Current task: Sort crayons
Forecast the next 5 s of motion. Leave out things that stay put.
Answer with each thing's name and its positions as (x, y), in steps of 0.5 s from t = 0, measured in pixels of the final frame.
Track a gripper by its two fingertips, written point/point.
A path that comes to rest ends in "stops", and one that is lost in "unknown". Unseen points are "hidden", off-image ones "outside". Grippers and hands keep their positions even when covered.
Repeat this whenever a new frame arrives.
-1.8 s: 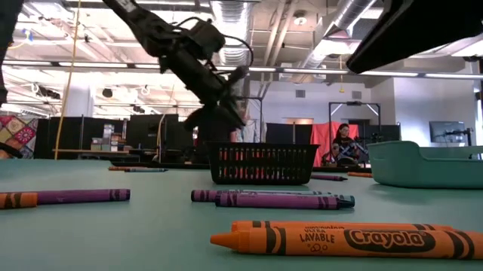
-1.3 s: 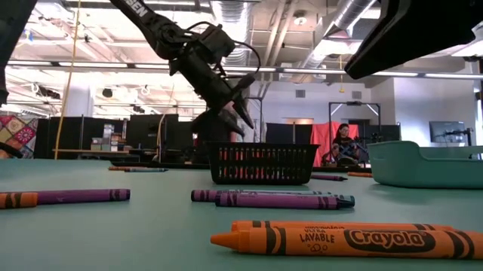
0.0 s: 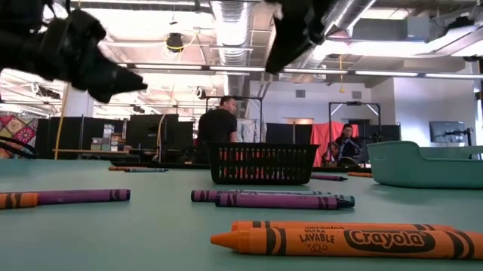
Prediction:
purple crayon: (136, 165) (136, 165) (136, 165) (136, 165) (136, 165) (136, 165) (136, 165) (136, 165) (136, 165) (135, 164) (149, 150)
robot's left gripper: (146, 84)/(143, 79) (138, 105)/(133, 103) (143, 93)/(140, 91) (140, 103)/(140, 106) (139, 105)/(142, 108) (144, 132)/(149, 133) (136, 151)/(141, 153) (138, 160)/(142, 163) (134, 170)/(137, 173) (131, 174)/(132, 174) (163, 149)/(164, 149)
robot's right gripper: (269, 72)/(272, 73) (311, 116)/(315, 116) (206, 92)/(208, 95) (163, 130)/(165, 131) (171, 109)/(172, 112) (231, 41)/(231, 41) (284, 55)/(284, 55) (308, 73)/(308, 73) (303, 75)/(303, 75) stops

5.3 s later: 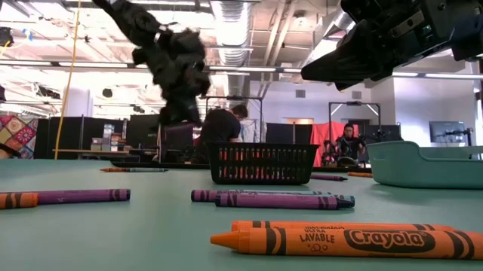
purple crayon: (172, 129) (232, 102) hidden hidden hidden hidden hidden hidden hidden hidden hidden
robot's left gripper: (200, 126)/(201, 125) (256, 88)/(256, 87) (255, 121)/(255, 119) (250, 125)/(252, 119) (221, 99)/(220, 95) (161, 55)/(154, 50) (139, 69)/(128, 66) (139, 70)/(129, 68) (138, 75)/(128, 73) stops
robot's right gripper: (304, 73)/(304, 73) (304, 64)/(304, 64) (306, 50)/(306, 50) (306, 52)/(306, 52) (329, 103)/(329, 103) (390, 77)/(390, 77) (299, 127)/(299, 129) (316, 163)/(311, 167) (311, 177)/(307, 177) (309, 191)/(306, 188) (333, 199)/(325, 194)

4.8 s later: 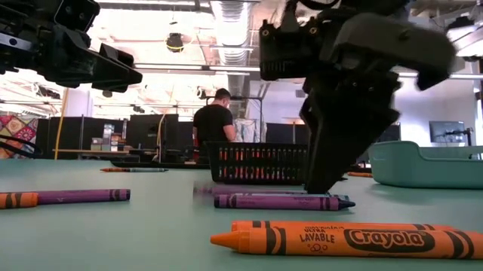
teal crayon: (275, 194) (275, 194) (274, 194) (274, 193) (272, 172) (323, 98) (423, 89) (435, 130) hidden hidden hidden
robot's left gripper: (137, 78)/(127, 76) (137, 78)/(127, 76) (137, 80)/(126, 78) (136, 81)/(125, 79) (135, 83)/(124, 81) (133, 90)/(122, 89) (136, 85)/(125, 81) (141, 73)/(134, 63) (139, 73)/(134, 61) (94, 60)/(82, 45) (81, 103)/(62, 93)
robot's right gripper: (316, 194)/(311, 190) (326, 197)/(317, 192) (323, 196)/(313, 191) (320, 208)/(317, 206) (303, 172)/(303, 172) (346, 77)/(346, 77) (451, 87)/(451, 87) (459, 132)/(457, 132) (461, 138)/(450, 133) (424, 60)/(421, 67) (362, 6)/(358, 18)

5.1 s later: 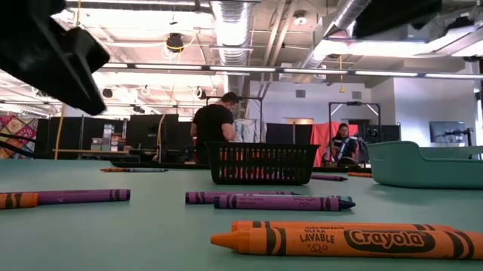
purple crayon: (71, 196) (71, 196) (72, 196) (151, 154) (226, 117) (249, 119) hidden hidden hidden hidden hidden
robot's left gripper: (96, 109)/(81, 104) (94, 193)/(80, 198) (66, 213)/(56, 217) (115, 193)/(113, 194) (244, 112)/(243, 112) (259, 127)/(260, 127) (258, 128)/(260, 127) (203, 131)/(202, 132) (74, 122)/(59, 127) outside outside
robot's right gripper: (357, 26)/(354, 35) (335, 64)/(335, 67) (333, 57)/(334, 59) (330, 56)/(332, 59) (332, 56)/(334, 59) (333, 58)/(334, 60) (334, 58)/(335, 61) (337, 61)/(338, 64) stops

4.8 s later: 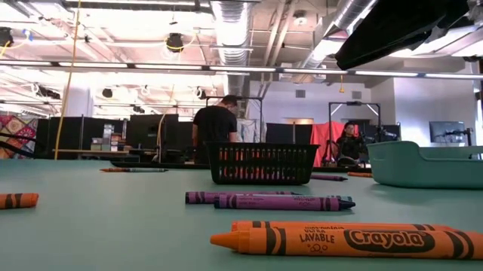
teal crayon: hidden hidden hidden hidden hidden hidden hidden hidden (185, 50) (289, 74) (394, 98)
robot's left gripper: outside outside outside outside outside outside outside (27, 94)/(24, 91) (221, 44)/(221, 42) (330, 63)/(331, 62) (399, 83)/(400, 82)
robot's right gripper: (338, 60)/(339, 65) (338, 60)/(339, 66) (339, 62)/(340, 67) (339, 62)/(340, 67) (339, 62)/(340, 67) (339, 62)/(340, 67) (339, 62)/(340, 67) (339, 63)/(340, 67) (339, 63)/(340, 67) (351, 56)/(351, 59) outside

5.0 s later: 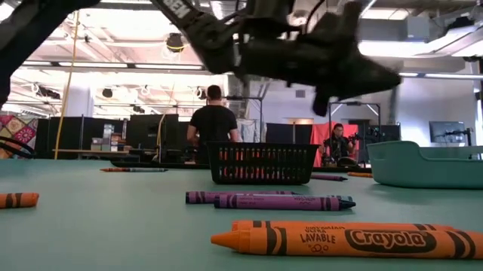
teal crayon: (394, 98) (419, 120) hidden hidden hidden hidden hidden hidden hidden hidden hidden
robot's left gripper: (399, 83)/(400, 82) (422, 109)/(424, 107) (407, 123)/(416, 119) (282, 83)/(284, 80) (140, 62)/(134, 62) (120, 22)/(107, 17) (107, 47)/(91, 47) (85, 31)/(72, 28) (72, 32)/(54, 25) (61, 37)/(39, 31) (61, 37)/(40, 31)
robot's right gripper: outside outside outside outside outside (301, 26)/(308, 33) (302, 113)/(309, 115) (294, 107)/(303, 115) (265, 134)/(266, 142) (272, 166)/(269, 165) (281, 173)/(277, 171)

